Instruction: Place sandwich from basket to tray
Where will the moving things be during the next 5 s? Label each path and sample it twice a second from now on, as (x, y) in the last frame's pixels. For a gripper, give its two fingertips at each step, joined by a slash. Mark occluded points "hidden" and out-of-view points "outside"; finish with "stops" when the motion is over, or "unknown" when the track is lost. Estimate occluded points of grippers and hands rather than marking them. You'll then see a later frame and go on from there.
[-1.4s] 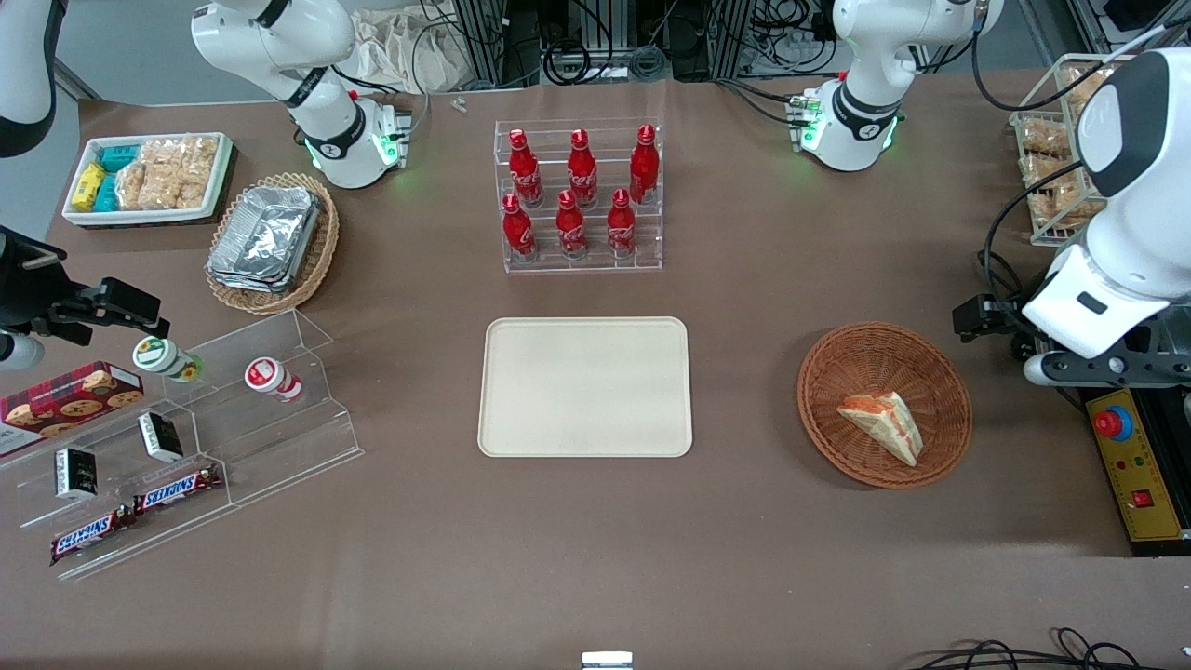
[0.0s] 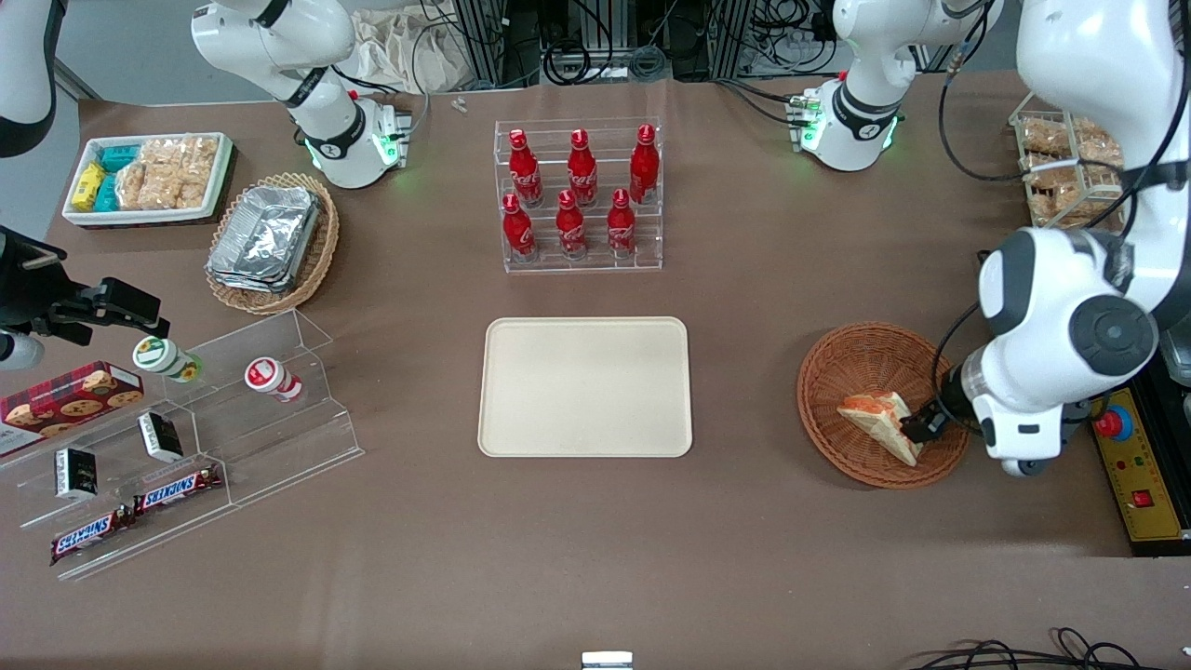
wrapped triangular sandwich: (884, 424) (884, 424) (884, 424) (894, 421) (911, 416) (928, 411) (868, 401) (761, 388) hidden (663, 389) (663, 387)
gripper: (917, 435)/(953, 392) (898, 454)/(928, 411) (890, 451)/(920, 409) (872, 454)/(898, 418) (871, 450)/(883, 435) (917, 439)/(924, 430) (930, 411)/(942, 405) (775, 398)/(788, 394) (669, 389)/(680, 387) (651, 382)/(661, 382) (648, 382)/(673, 382)

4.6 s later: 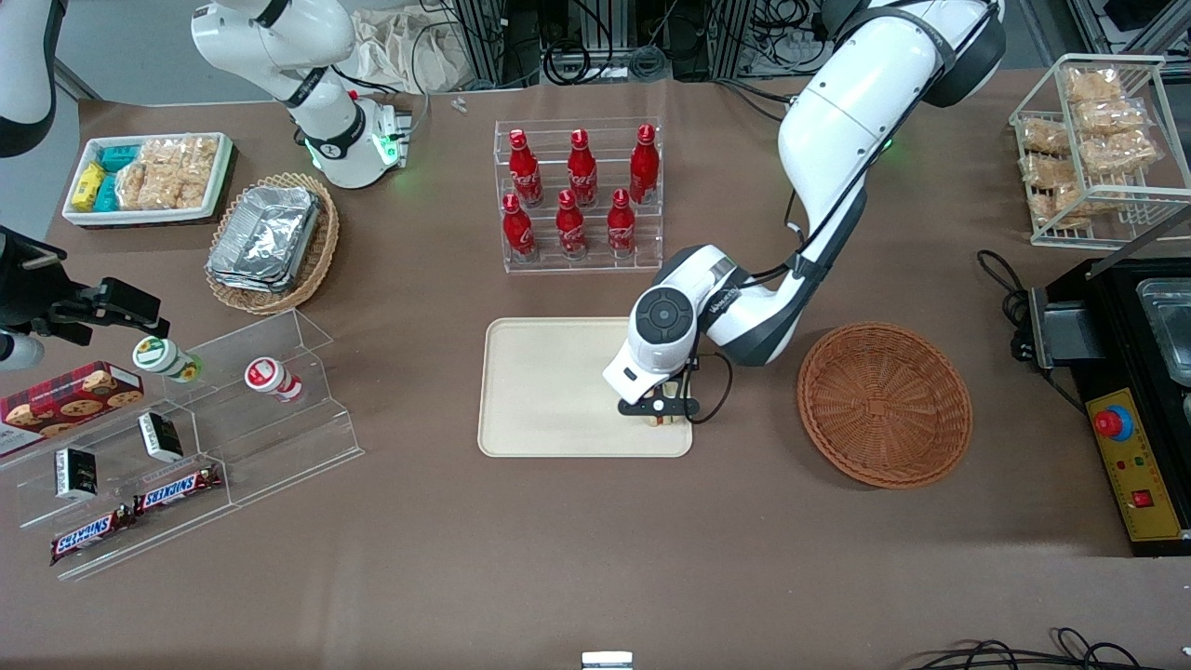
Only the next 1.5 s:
gripper: (652, 379)/(662, 379) (646, 385)/(677, 384) (679, 395)/(735, 385) (840, 374)/(907, 361)

